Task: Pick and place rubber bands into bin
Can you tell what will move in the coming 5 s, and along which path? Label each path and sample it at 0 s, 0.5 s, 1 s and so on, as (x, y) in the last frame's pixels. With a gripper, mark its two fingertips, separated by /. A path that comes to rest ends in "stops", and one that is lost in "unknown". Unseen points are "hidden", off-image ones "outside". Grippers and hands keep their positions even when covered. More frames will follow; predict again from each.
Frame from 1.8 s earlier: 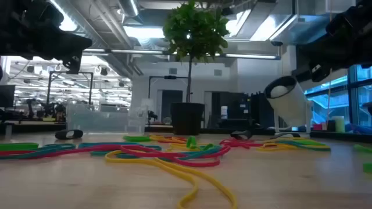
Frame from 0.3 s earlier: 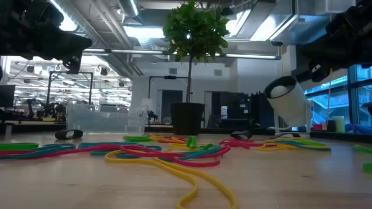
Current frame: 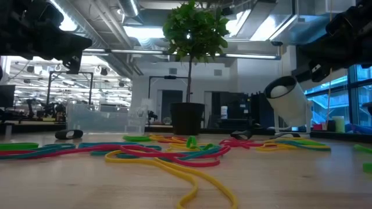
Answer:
black rubber band: (241, 135) (241, 135) (241, 135) (241, 135) (241, 135) (210, 85) (137, 50) (131, 80) (124, 111) (120, 129) (120, 129)
robot's right gripper: (300, 49)/(298, 51) (287, 15)/(287, 15) (240, 54)/(241, 55) (238, 124)/(245, 122) (240, 148)/(243, 147) (204, 80)/(204, 80) (134, 47)/(134, 47) (113, 89)/(115, 90) (107, 83)/(118, 88) (148, 70)/(149, 70) (186, 80)/(186, 80)

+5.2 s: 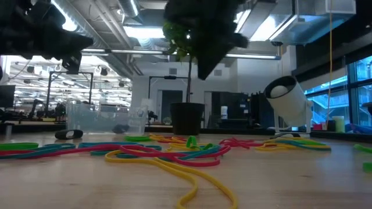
red rubber band: (171, 139) (171, 139) (171, 139) (171, 139) (171, 139) (171, 139) (171, 139) (171, 139) (171, 139) (171, 139) (177, 118)
robot's left gripper: (92, 40)/(92, 40) (93, 29)/(93, 29) outside outside outside (177, 56)/(177, 56) (183, 96)/(183, 96) (175, 129)/(183, 129) (169, 134)/(176, 134) (170, 140)/(170, 140) (178, 99)/(178, 99)
robot's right gripper: (203, 79)/(203, 79) (260, 83)/(260, 83) (282, 88)/(282, 88) (276, 83)/(276, 83) (270, 81)/(271, 81) (302, 98)/(302, 98) (317, 101)/(317, 101) (315, 99)/(315, 100) (315, 99)/(314, 99) (314, 98)/(314, 99) (311, 96)/(310, 97)

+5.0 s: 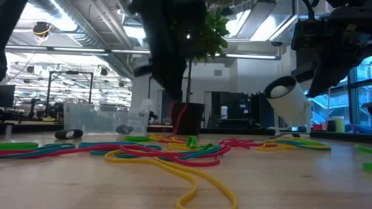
red rubber band: (177, 118) (169, 63) (120, 83) (104, 112) (101, 123) (95, 132) stops
green rubber band: (364, 149) (364, 149) (364, 149) (364, 149) (364, 149) (364, 149) (364, 149) (364, 149) (364, 149) (363, 148) (358, 145)
robot's left gripper: (178, 99)/(178, 99) (165, 36)/(165, 36) (123, 53)/(123, 53) (104, 102)/(104, 102) (105, 109)/(105, 109) (103, 106)/(106, 107) (116, 81)/(122, 78) (115, 70)/(115, 70) (114, 60)/(114, 60) (107, 55)/(107, 54) (77, 57)/(77, 57)
robot's right gripper: (311, 96)/(310, 97) (296, 86)/(296, 87) (264, 80)/(264, 81) (229, 82)/(229, 82) (202, 80)/(202, 80) (201, 82)/(202, 82) (255, 86)/(255, 86) (334, 108)/(335, 109) outside/(371, 129) outside/(362, 147) (356, 154)/(355, 154)

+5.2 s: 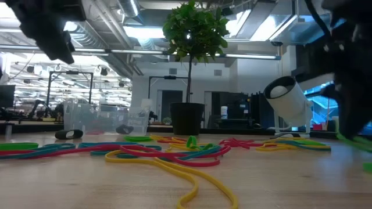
green rubber band: (356, 143) (284, 84) (213, 25) (189, 11) (187, 9) (183, 8) (141, 43) (118, 74) (114, 98) (111, 115) (111, 125)
robot's left gripper: (72, 63)/(72, 63) (114, 42)/(113, 38) (165, 8)/outside outside outside outside (135, 30)/(135, 30) (111, 89)/(111, 89) (107, 102)/(109, 101) (119, 86)/(123, 83) (121, 57)/(121, 56)
robot's right gripper: (347, 139)/(346, 139) (242, 35)/(242, 35) outside outside outside outside outside/(218, 10) (202, 14)/(209, 26) (200, 25)/(208, 35) (201, 27)/(209, 36) (244, 63)/(245, 63)

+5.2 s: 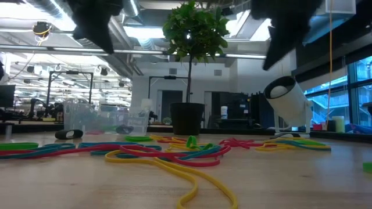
teal rubber band: (35, 151) (35, 151) (35, 151) (35, 151) (35, 151) (34, 151) (33, 151) (38, 146) (61, 123) (100, 70) (121, 63)
red rubber band: (63, 151) (63, 151) (63, 151) (63, 151) (63, 151) (63, 151) (63, 151) (63, 150) (65, 145) (97, 143) (106, 143)
robot's left gripper: (111, 53)/(111, 53) (84, 65)/(84, 65) (34, 91)/(36, 91) (36, 118)/(47, 121) (50, 155)/(55, 157) (51, 118)/(51, 118) (58, 131)/(60, 132) (42, 154)/(42, 155) (93, 98)/(93, 98) (125, 35)/(125, 35) (128, 23)/(128, 23)
robot's right gripper: (266, 71)/(266, 71) (292, 74)/(292, 75) (293, 67)/(293, 67) (294, 67)/(294, 68) (294, 67)/(294, 67) (294, 67)/(294, 68) (294, 67)/(294, 67) (293, 66)/(293, 67) (292, 65)/(292, 65) (288, 68)/(288, 68) (272, 72)/(272, 73)

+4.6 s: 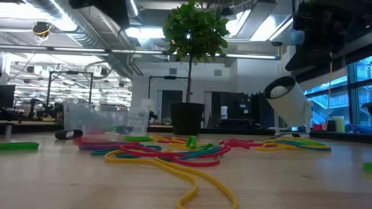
teal rubber band: (108, 57) (124, 64) (112, 99) (110, 122) (115, 129) stops
robot's left gripper: (127, 28)/(127, 28) (125, 29)/(125, 29) (113, 76)/(113, 76) (110, 112)/(110, 112) (106, 113)/(110, 113) (120, 70)/(125, 67) (118, 49)/(118, 49) (125, 64)/(125, 64) (111, 68)/(111, 68) (89, 58)/(89, 58) (91, 53)/(91, 52)
robot's right gripper: (286, 69)/(286, 70) (267, 70)/(267, 71) (252, 72)/(252, 73) (244, 69)/(245, 70) (245, 70)/(245, 71) (259, 66)/(259, 67) (287, 66)/(287, 67) (278, 62)/(278, 63) (294, 89)/(294, 89) (312, 120)/(314, 120) (308, 134)/(317, 132)

